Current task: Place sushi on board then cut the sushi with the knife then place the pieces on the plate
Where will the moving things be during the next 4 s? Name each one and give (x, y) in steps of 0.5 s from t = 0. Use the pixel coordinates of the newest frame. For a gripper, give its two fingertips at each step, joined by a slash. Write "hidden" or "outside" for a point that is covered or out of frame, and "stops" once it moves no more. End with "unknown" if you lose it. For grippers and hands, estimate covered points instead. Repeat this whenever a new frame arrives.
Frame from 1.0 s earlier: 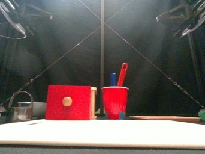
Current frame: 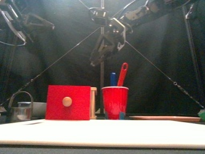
green toy sushi roll: hidden hidden hidden hidden hidden hidden hidden (81, 77) (98, 70)
left gripper: (53, 27)/(33, 42) (51, 33)/(30, 46) (50, 35)/(29, 48) (48, 37)/(27, 50) (48, 38)/(27, 51) stops
right gripper: (91, 59)/(93, 65) (77, 69)/(81, 73) (75, 78)/(78, 80) (72, 85)/(76, 87) (69, 86)/(73, 88) (71, 90)/(75, 92) (72, 90)/(74, 91) (81, 65)/(84, 67) (100, 57)/(103, 59)

